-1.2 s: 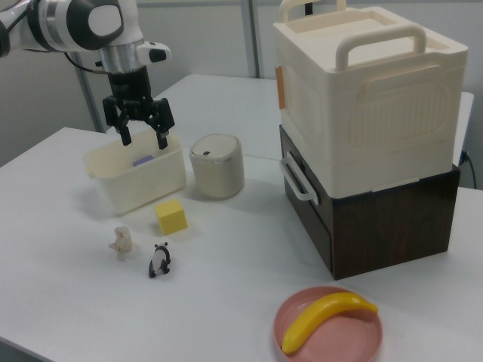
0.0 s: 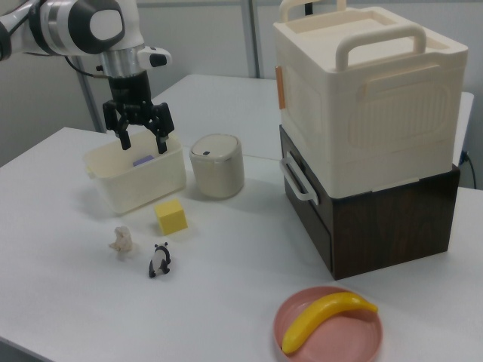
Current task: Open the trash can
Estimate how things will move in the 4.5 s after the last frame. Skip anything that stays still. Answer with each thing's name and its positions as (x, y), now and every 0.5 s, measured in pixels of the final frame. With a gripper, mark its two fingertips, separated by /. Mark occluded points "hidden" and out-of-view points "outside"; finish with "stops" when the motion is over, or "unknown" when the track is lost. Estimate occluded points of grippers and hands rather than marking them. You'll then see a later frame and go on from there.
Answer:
gripper: (165, 152)/(132, 149) (154, 152)/(120, 150) (146, 151)/(112, 149) (148, 150)/(117, 148) (161, 136)/(158, 136) (192, 135)/(190, 135) (215, 149)/(212, 149) (213, 135)/(209, 135) (183, 145)/(171, 144) (171, 149)/(140, 145)

